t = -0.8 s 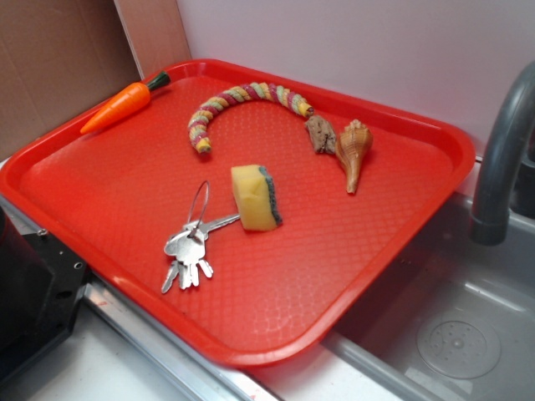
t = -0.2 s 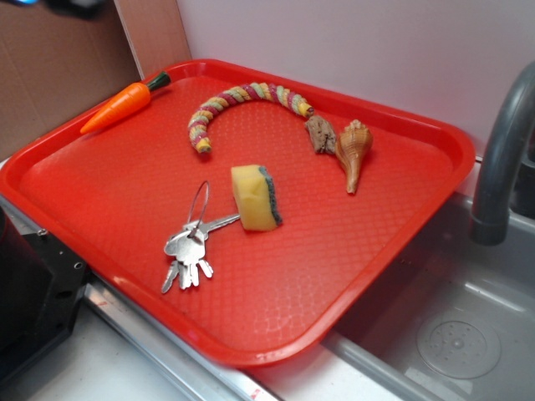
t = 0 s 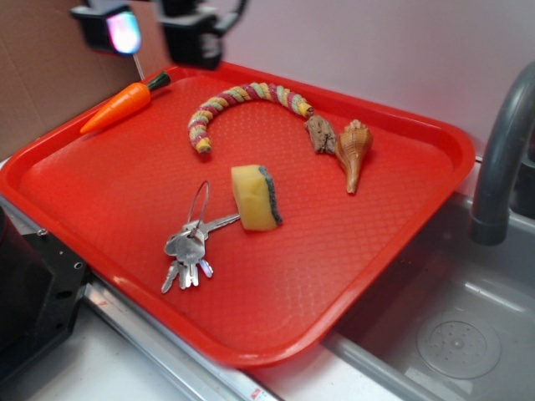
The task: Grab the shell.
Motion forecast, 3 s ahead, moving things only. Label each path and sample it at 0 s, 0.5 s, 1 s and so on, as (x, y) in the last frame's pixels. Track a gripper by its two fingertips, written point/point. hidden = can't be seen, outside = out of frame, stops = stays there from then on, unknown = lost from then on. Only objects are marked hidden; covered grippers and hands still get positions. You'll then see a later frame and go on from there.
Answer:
brown conch shell: (354, 151) (354, 151) (354, 151) (354, 151) (320, 131) (278, 105) (237, 79)
robot's right gripper: (138, 60)/(204, 68) (175, 72)/(245, 78) (234, 103)/(306, 97) (312, 135)/(379, 136) (338, 149)/(395, 152) (329, 155)/(376, 158) (240, 79)/(286, 87)

